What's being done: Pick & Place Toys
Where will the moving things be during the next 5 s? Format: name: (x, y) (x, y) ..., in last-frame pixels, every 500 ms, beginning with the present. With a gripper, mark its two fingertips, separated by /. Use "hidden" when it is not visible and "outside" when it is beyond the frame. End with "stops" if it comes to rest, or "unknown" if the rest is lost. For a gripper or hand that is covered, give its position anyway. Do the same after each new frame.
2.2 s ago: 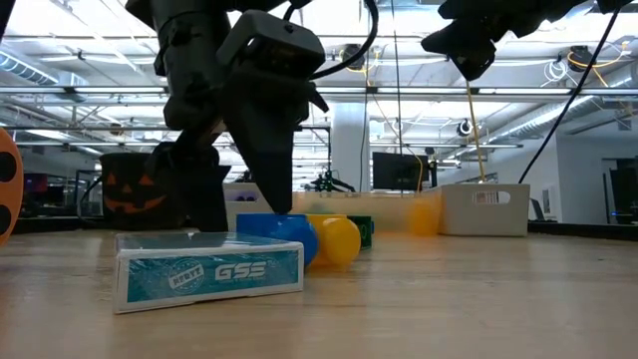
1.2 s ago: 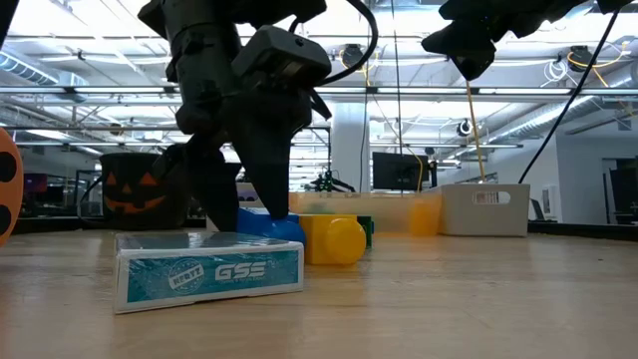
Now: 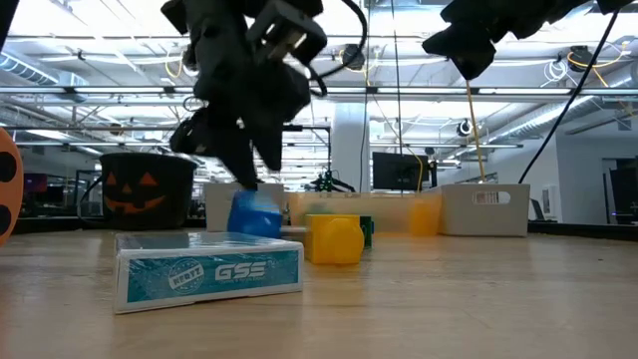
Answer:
blue toy block: (254, 216) (260, 233) (260, 233) (260, 233) (260, 233) (260, 233) (260, 233) (258, 233) (257, 221) (283, 147) (325, 58)
robot's left gripper: (252, 187)/(273, 169) (268, 155)/(287, 136) (271, 151)/(300, 133) (297, 156)/(321, 140) (267, 179)/(288, 168) (254, 188)/(304, 162) (233, 229)/(301, 202) (236, 244)/(292, 225) (241, 256)/(278, 245) (277, 170)/(305, 153) (348, 53)/(360, 32)
robot's right gripper: (440, 21)/(424, 49) (434, 22)/(419, 48) (435, 24)/(420, 50) (443, 50)/(428, 71) (450, 64)/(435, 83) (450, 64)/(435, 83) (449, 62)/(434, 81) (448, 61)/(433, 80) (448, 61)/(433, 81) (446, 58)/(431, 78) outside

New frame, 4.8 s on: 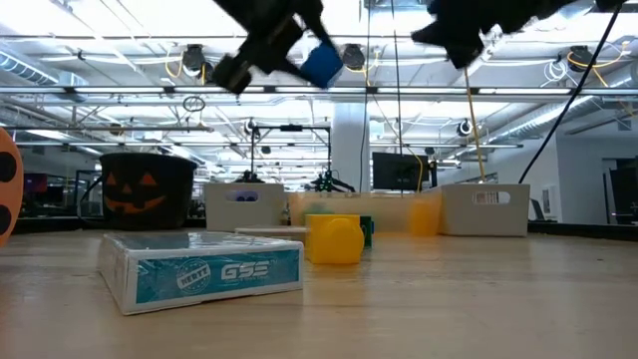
blue toy block: (321, 66) (330, 46) (339, 26) (346, 9) (349, 6) (352, 8) (352, 9) (354, 12) (354, 12) (358, 18) (368, 31)
robot's left gripper: (325, 85)/(343, 63) (365, 20)/outside (355, 19)/outside (355, 16)/outside (355, 21)/(355, 2) (361, 19)/outside (362, 21)/(362, 1) (362, 25)/(362, 4) (362, 26)/(363, 2) (362, 26)/(362, 1) (356, 23)/outside
robot's right gripper: (427, 13)/(412, 38) outside outside/(385, 8) (327, 6)/(345, 17) (338, 5)/(367, 17) (341, 15)/(369, 25) (343, 16)/(366, 24) (344, 16)/(361, 22) (344, 15)/(359, 20) (347, 16)/(358, 19) (352, 6)/(362, 10)

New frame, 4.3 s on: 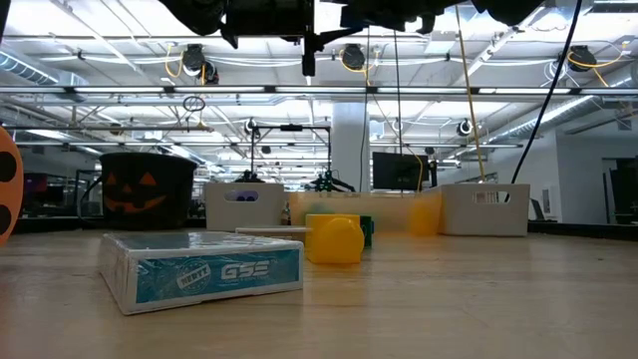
blue toy block: (354, 12) (364, 26) (375, 40) (380, 64) (366, 132) (367, 177) (378, 207) (382, 210) (390, 216) stops
robot's left gripper: (362, 26)/(363, 2) (359, 22)/outside (343, 35)/outside (322, 34)/outside (324, 24)/outside outside outside (309, 1)/outside (312, 3)/outside (312, 3)/outside outside
robot's right gripper: (347, 15)/(357, 19) (347, 12)/(358, 16) outside (369, 75)/(375, 83) (352, 144)/(356, 148) (375, 185)/(376, 188) (381, 208)/(381, 209) (387, 212)/(386, 213) (392, 214)/(390, 214) (393, 214)/(389, 214) (376, 186)/(377, 187)

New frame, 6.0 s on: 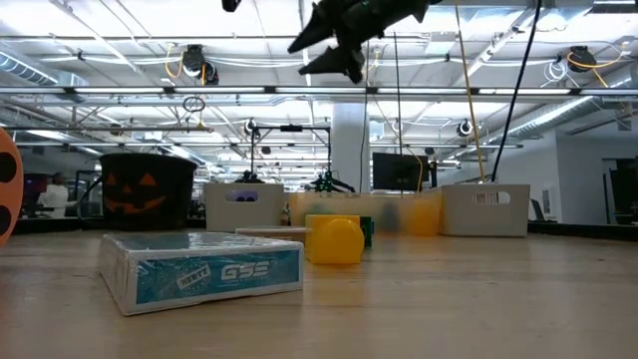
yellow toy block: (334, 239) (334, 239) (334, 239) (334, 239) (334, 239) (334, 239) (334, 239) (334, 239) (335, 239) (344, 239) (353, 241)
robot's left gripper: outside outside outside outside (299, 98)/(338, 20) (313, 160)/(348, 105) (320, 171)/(351, 123) (322, 226)/(356, 178) (316, 233)/(346, 187) (328, 217)/(337, 204) (335, 204)/(336, 202)
robot's right gripper: (290, 51)/(300, 70) outside/(276, 12) outside outside (477, 4)/(460, 54) (475, 5)/(460, 55) (460, 15)/(449, 59) (460, 18)/(449, 61) stops

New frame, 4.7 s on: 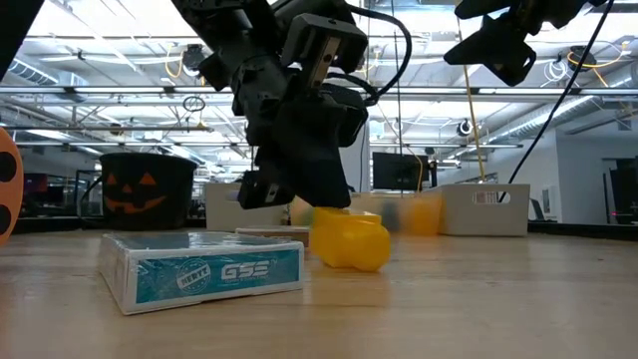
yellow toy block: (349, 239) (355, 241) (358, 243) (358, 243) (358, 243) (358, 243) (364, 242) (372, 243) stops
robot's left gripper: (334, 210)/(339, 203) (334, 203)/(335, 203) (341, 194)/(346, 183) (331, 202)/(349, 165) (327, 235)/(352, 186) (326, 226)/(351, 170) (334, 214)/(343, 195) (339, 211)/(342, 204) (339, 205)/(340, 203) (343, 198)/(353, 173) (348, 228)/(371, 185)
robot's right gripper: (457, 21)/(448, 62) (457, 21)/(448, 62) (457, 21)/(448, 62) (457, 21)/(448, 63) (460, 27)/(450, 67) (459, 38)/(451, 75) stops

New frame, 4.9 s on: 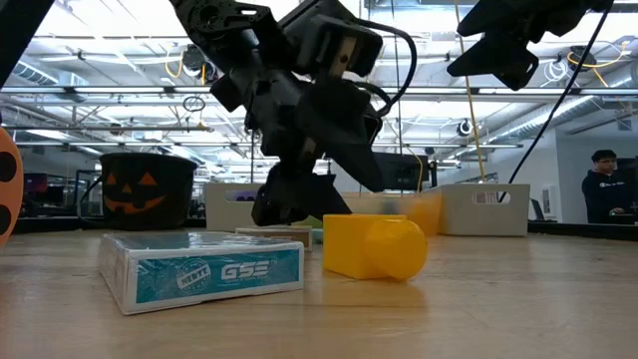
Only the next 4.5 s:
yellow toy block: (374, 246) (374, 246) (376, 247) (403, 251) (412, 254) (434, 250) (444, 238) (444, 75) (418, 47) (408, 40)
white and brown card box: (274, 238) (274, 238) (274, 238) (286, 239) hidden (292, 239) stops
robot's left gripper: (349, 228)/(371, 187) (339, 221)/(360, 177) (342, 222)/(366, 177) (380, 224)/(407, 170) (323, 267)/(350, 211) (372, 242)/(387, 215) (399, 210)/(399, 208) (409, 45)/(410, 44) (388, 30)/(389, 28) (386, 22)/(386, 20)
robot's right gripper: (459, 38)/(451, 75) (459, 39)/(451, 75) (459, 39)/(450, 74) (459, 38)/(450, 74) (472, 78)/(465, 110) (471, 78)/(465, 110) (470, 76)/(464, 109) outside/(437, 42) outside outside/(400, 15)

